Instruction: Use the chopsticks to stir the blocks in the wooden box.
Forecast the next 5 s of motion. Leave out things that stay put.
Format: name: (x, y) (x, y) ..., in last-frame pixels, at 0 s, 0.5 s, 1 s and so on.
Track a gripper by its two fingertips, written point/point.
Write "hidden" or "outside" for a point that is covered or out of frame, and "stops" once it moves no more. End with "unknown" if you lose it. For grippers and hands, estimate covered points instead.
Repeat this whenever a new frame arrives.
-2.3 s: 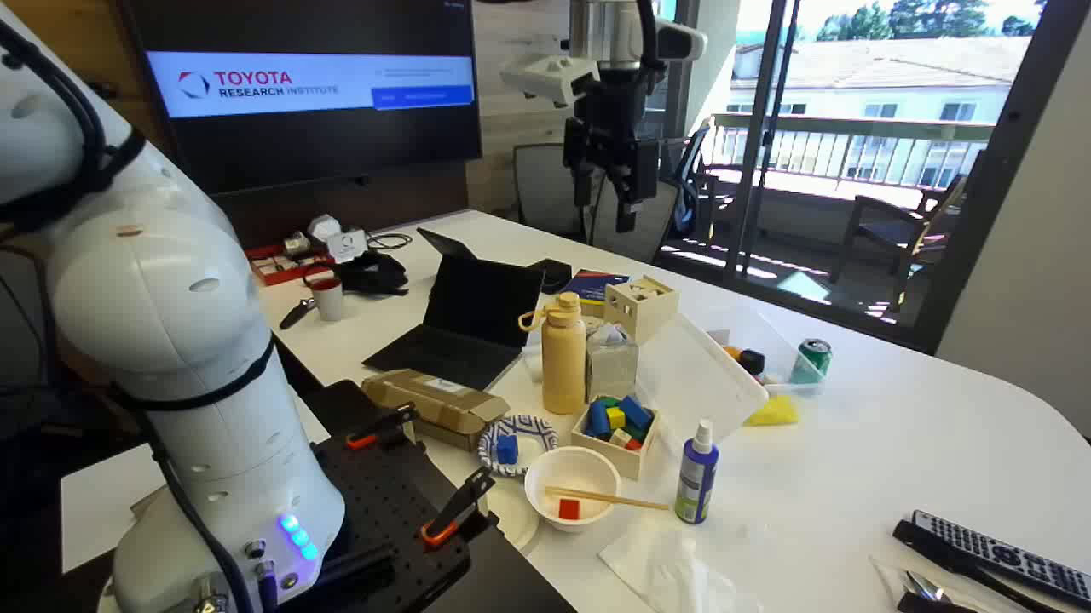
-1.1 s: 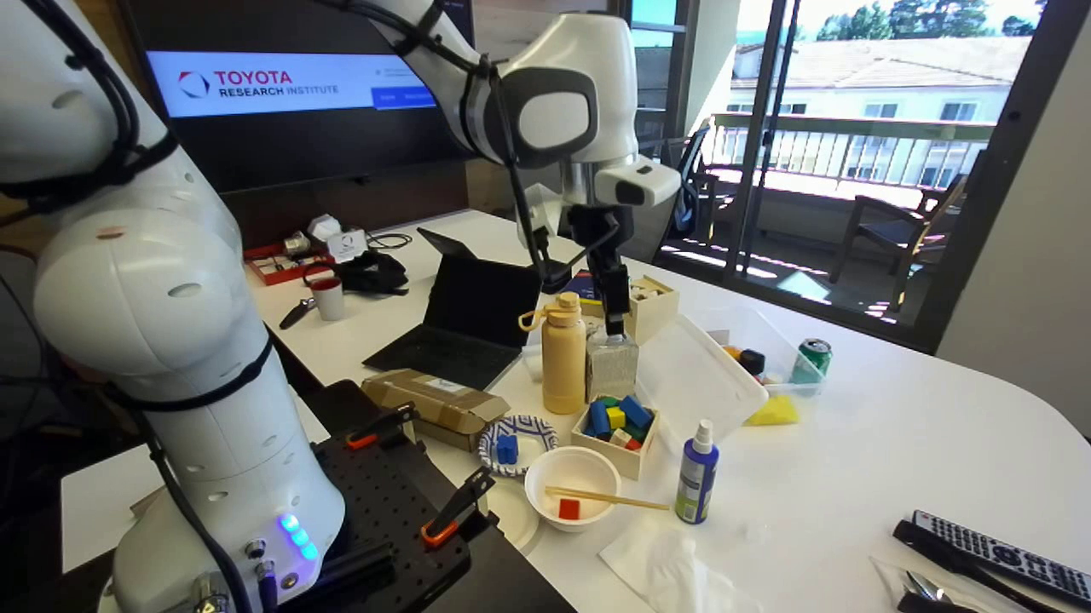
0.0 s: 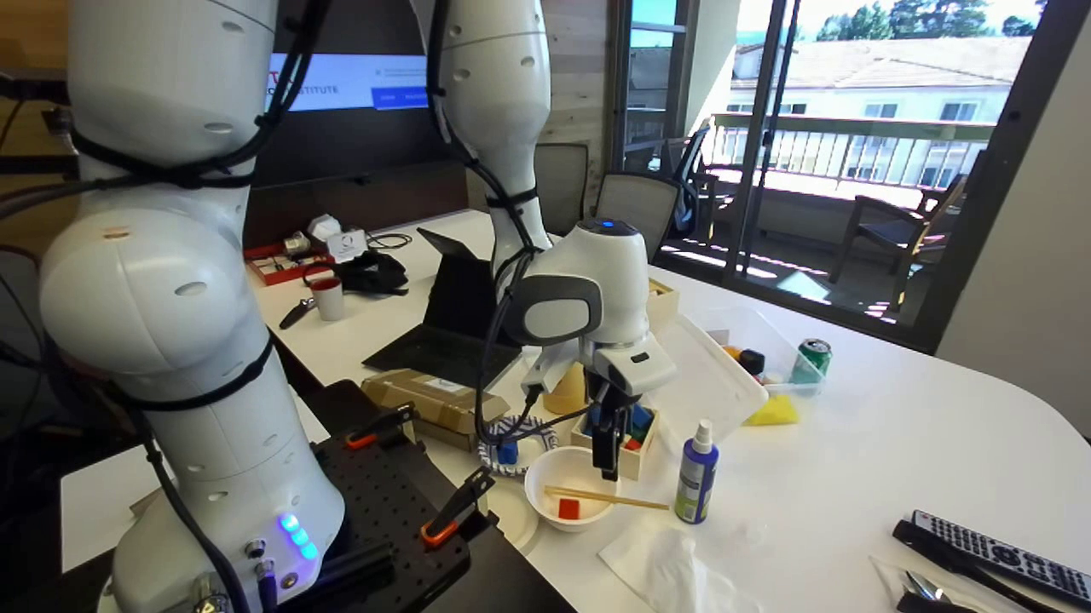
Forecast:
wooden chopstick: (607, 499) (607, 499) (607, 499) (605, 488) (602, 473) (601, 456) (632, 383) (658, 319) (657, 343) (658, 382) (657, 404)
wooden chopstick: (607, 497) (607, 497) (607, 497) (605, 486) (602, 471) (601, 453) (631, 379) (655, 316) (655, 341) (654, 377) (649, 398)
gripper: (613, 476)/(625, 433) (630, 506)/(643, 464) (636, 522)/(650, 480) (637, 518)/(645, 493) (643, 506)/(644, 501) (637, 467)/(638, 462) (674, 379)/(674, 374) (690, 290)/(689, 286) (687, 319)/(685, 315) (686, 366)/(685, 363) (686, 394)/(685, 390)

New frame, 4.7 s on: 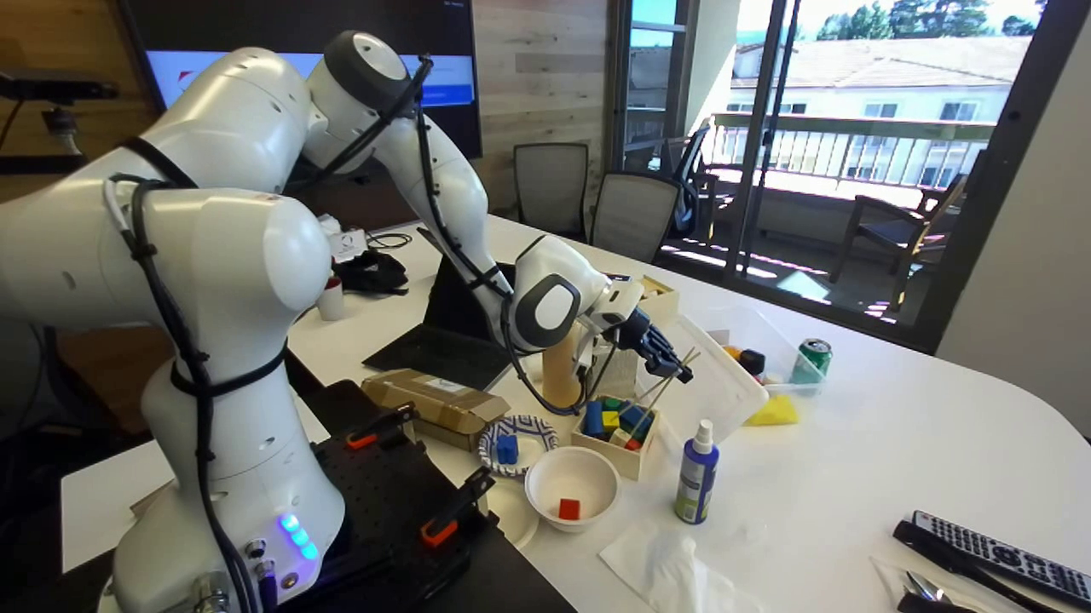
gripper: (689, 375)/(688, 372) (683, 396)/(682, 393) (682, 383)/(680, 379) (693, 383)/(692, 380) (678, 380)/(676, 376) (682, 367)/(681, 363) (681, 381)/(679, 378) (669, 370)/(668, 367) (676, 357)/(675, 354) (684, 372)/(682, 369) (667, 365)/(666, 362)

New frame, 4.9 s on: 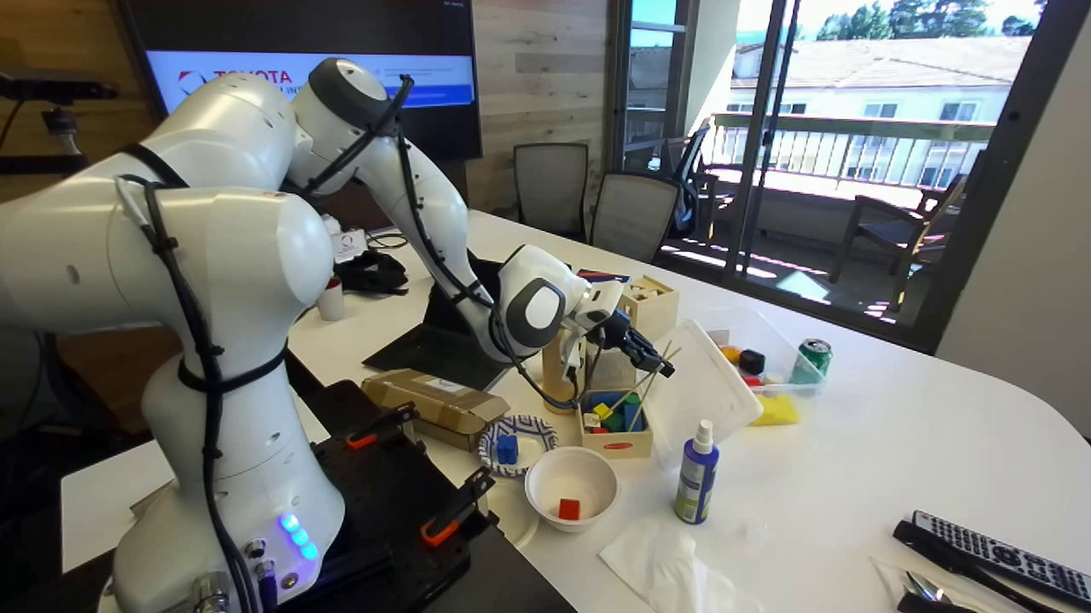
wooden chopstick: (648, 388) (645, 381) (647, 386) (645, 384) (632, 402) (616, 426) (614, 444) (619, 460) (625, 475) (646, 524) (654, 553)
wooden chopstick: (638, 383) (636, 372) (640, 375) (641, 371) (628, 390) (612, 415) (610, 435) (615, 450) (620, 466) (660, 508) (680, 515)
gripper: (671, 369)/(669, 366) (664, 356)/(663, 353) (675, 363)/(673, 360) (678, 364)/(678, 360) (667, 381)/(667, 376) (645, 417)/(647, 411) (648, 453)/(650, 448) (655, 463)/(656, 458) (659, 475)/(661, 470) (655, 483)/(663, 459) (650, 481)/(662, 443)

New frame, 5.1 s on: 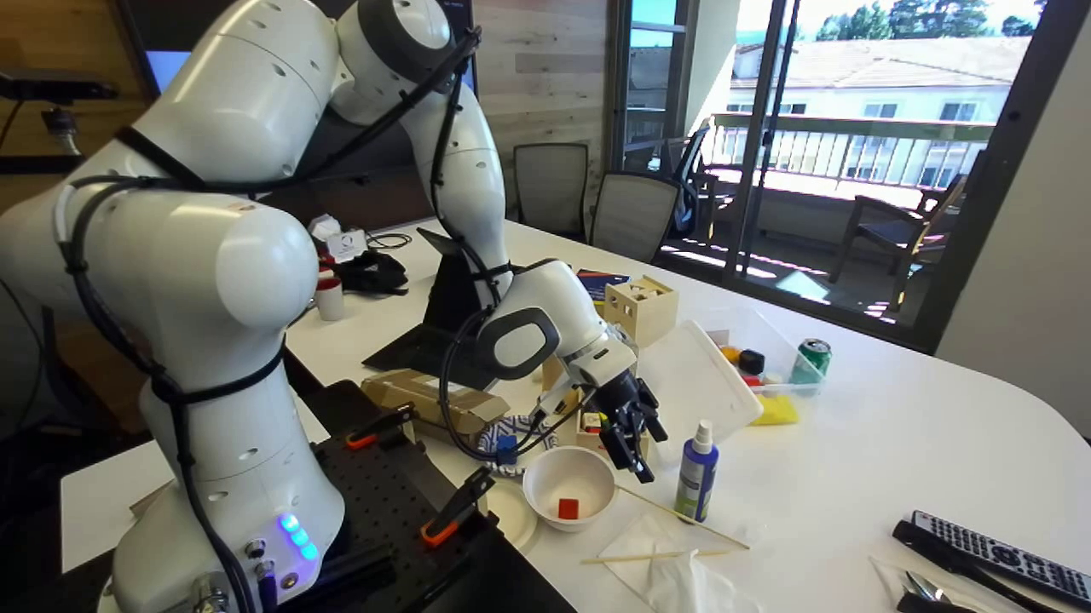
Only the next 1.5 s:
gripper: (651, 477)/(662, 439) (661, 428)/(667, 392) (658, 397)/(650, 363) (636, 380)/(616, 349)

